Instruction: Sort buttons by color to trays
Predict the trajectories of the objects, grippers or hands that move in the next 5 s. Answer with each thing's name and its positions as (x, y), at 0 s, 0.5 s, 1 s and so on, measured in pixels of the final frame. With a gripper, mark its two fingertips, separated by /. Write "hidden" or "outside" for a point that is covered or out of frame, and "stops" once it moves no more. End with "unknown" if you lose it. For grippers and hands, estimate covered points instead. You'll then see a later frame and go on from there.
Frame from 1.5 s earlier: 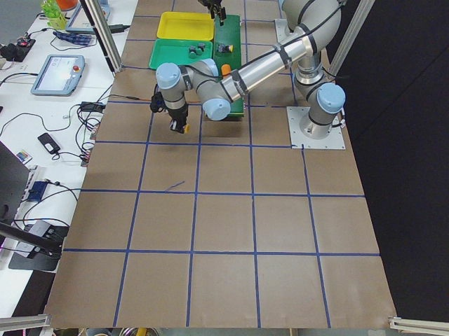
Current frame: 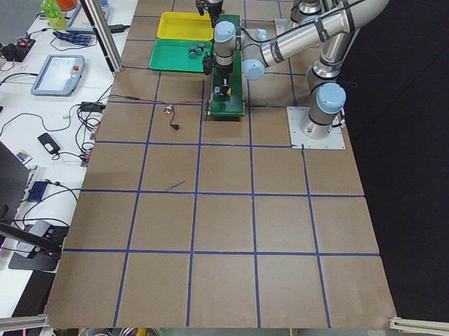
yellow-capped push button: (222, 91) (222, 89) (222, 88) (222, 85) (222, 82) (222, 80) (222, 77) (222, 74) (222, 72) (222, 70) (223, 68)
yellow-capped push button: hidden hidden hidden (224, 36) hidden hidden (188, 35) stops
orange cylinder: hidden (227, 65) (227, 63) (227, 61) (227, 58) (227, 56) (227, 54) (227, 52) (227, 50) (227, 48) (227, 46)
robot's left gripper: (225, 93)/(225, 88) (222, 91)/(222, 78) (219, 71)/(219, 57) (216, 65)/(215, 51) (206, 64)/(205, 50) (202, 62)/(201, 48) (206, 63)/(204, 49) stops
robot's right gripper: (219, 38)/(215, 29) (220, 41)/(216, 33) (223, 44)/(221, 37) (219, 39)/(218, 36) (198, 30)/(197, 27) (189, 32)/(189, 28) (192, 29)/(192, 19) (207, 18)/(205, 8) (222, 14)/(220, 5) (230, 21)/(227, 12) (231, 22)/(228, 13)

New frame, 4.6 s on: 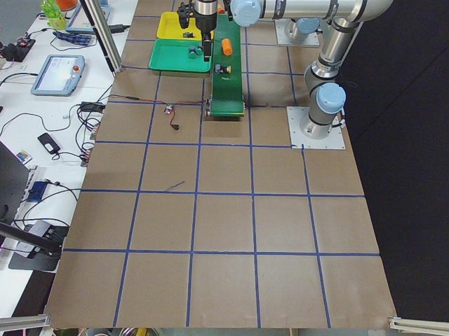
yellow-capped push button: (222, 69) (223, 67) (223, 65) (223, 63) (223, 61) (223, 59) (223, 57) (223, 55) (223, 53) (223, 51) (223, 49)
orange cylinder: (227, 47) (227, 45) (227, 43) (227, 41) (227, 40) (227, 38) (227, 36) (227, 34) (227, 32) stops

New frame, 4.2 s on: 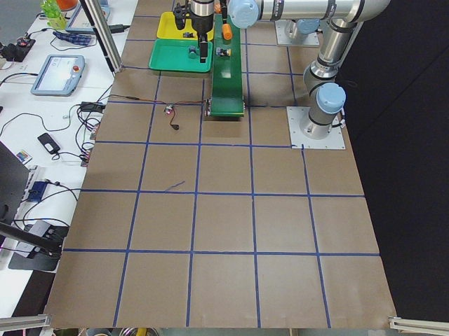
yellow-capped push button: (223, 52) (223, 50) (223, 48) (223, 46) (223, 45) (223, 43) (223, 41) (223, 39) (223, 38) hidden hidden
orange cylinder: (227, 32) (227, 30) (227, 28) (227, 27) (227, 25) (227, 23) (227, 21) (227, 20) (227, 18) (227, 16) (227, 14)
robot's right gripper: (225, 25)/(224, 16) (226, 25)/(225, 16) (226, 25)/(225, 16) (226, 25)/(225, 16) (226, 25)/(225, 16) (225, 26)/(224, 17) (222, 31)/(221, 22) (219, 37)/(218, 29) (223, 41)/(221, 33) (222, 40)/(221, 35) (204, 31)/(204, 26)

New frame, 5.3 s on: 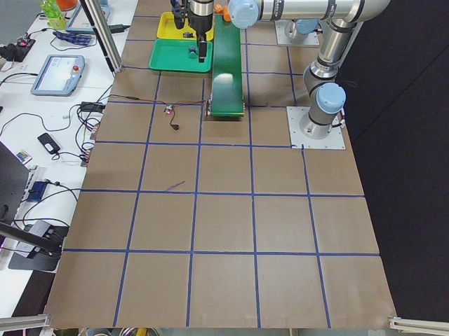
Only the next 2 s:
robot's right gripper: (194, 28)/(194, 24) (191, 28)/(191, 19) (196, 8)/outside outside outside

